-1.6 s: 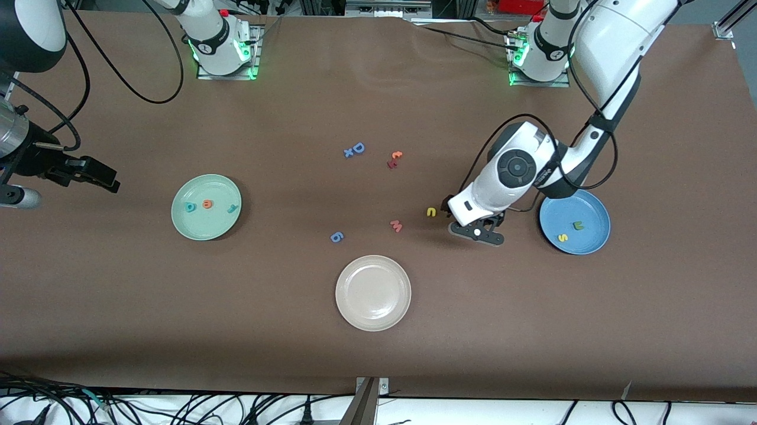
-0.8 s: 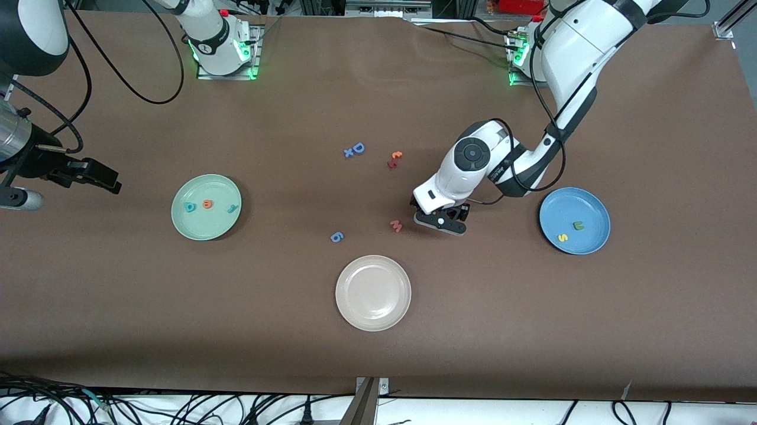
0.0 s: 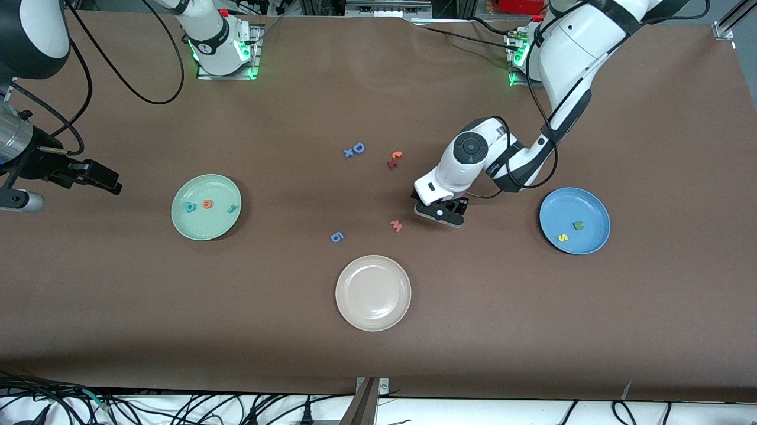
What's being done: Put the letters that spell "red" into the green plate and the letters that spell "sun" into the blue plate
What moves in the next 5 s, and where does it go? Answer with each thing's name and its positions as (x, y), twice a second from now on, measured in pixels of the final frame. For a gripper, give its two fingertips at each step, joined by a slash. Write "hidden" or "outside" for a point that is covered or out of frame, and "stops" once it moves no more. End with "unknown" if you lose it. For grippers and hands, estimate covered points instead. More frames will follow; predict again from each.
robot's left gripper: (419, 203)/(448, 213) (421, 203)/(449, 213) (421, 205)/(447, 214) (420, 207)/(445, 216) (421, 208)/(444, 216) (423, 210)/(442, 217) (425, 212)/(441, 217) (424, 211)/(438, 217) (426, 213)/(437, 217) (428, 214)/(437, 218) (442, 225)/(451, 228)

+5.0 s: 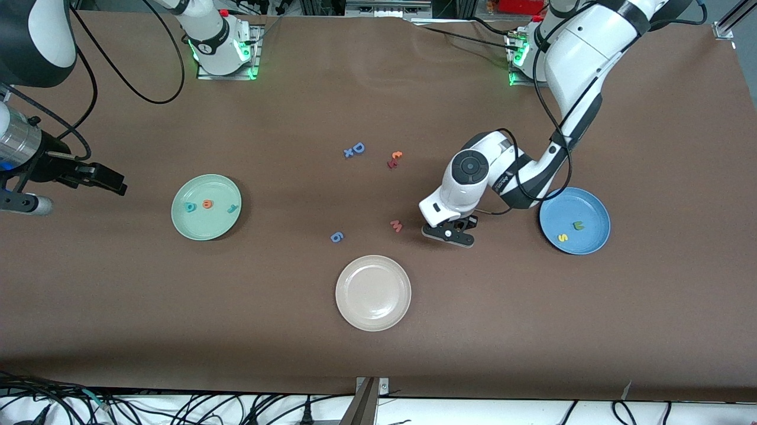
robot's left gripper: (441, 225)/(451, 227) (444, 227)/(454, 229) (440, 222)/(450, 225) (439, 220)/(450, 223) (438, 219)/(452, 222) (438, 218)/(452, 221) (437, 217)/(451, 220) (437, 217)/(450, 219) (440, 218)/(448, 219) (471, 236)/(479, 237) (523, 247)/(532, 248)

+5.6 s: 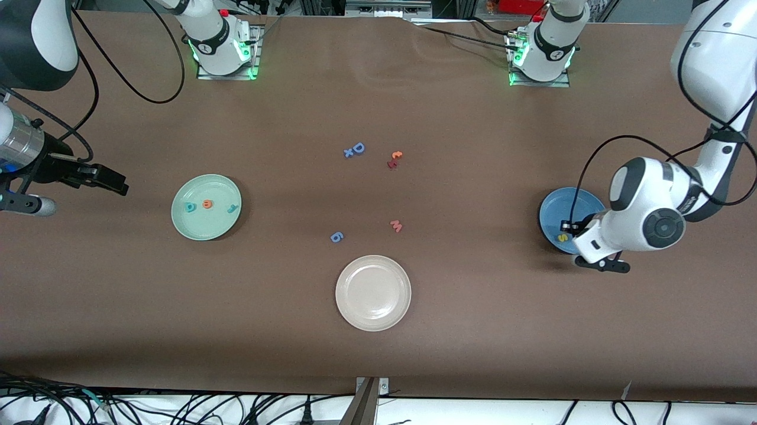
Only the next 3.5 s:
robot's left gripper: (566, 229)/(575, 231) (573, 221)/(585, 223) (567, 226)/(599, 231) (556, 229)/(591, 236) (541, 229)/(578, 236) (559, 227)/(600, 231) (613, 194)/(660, 193) (629, 175)/(677, 178)

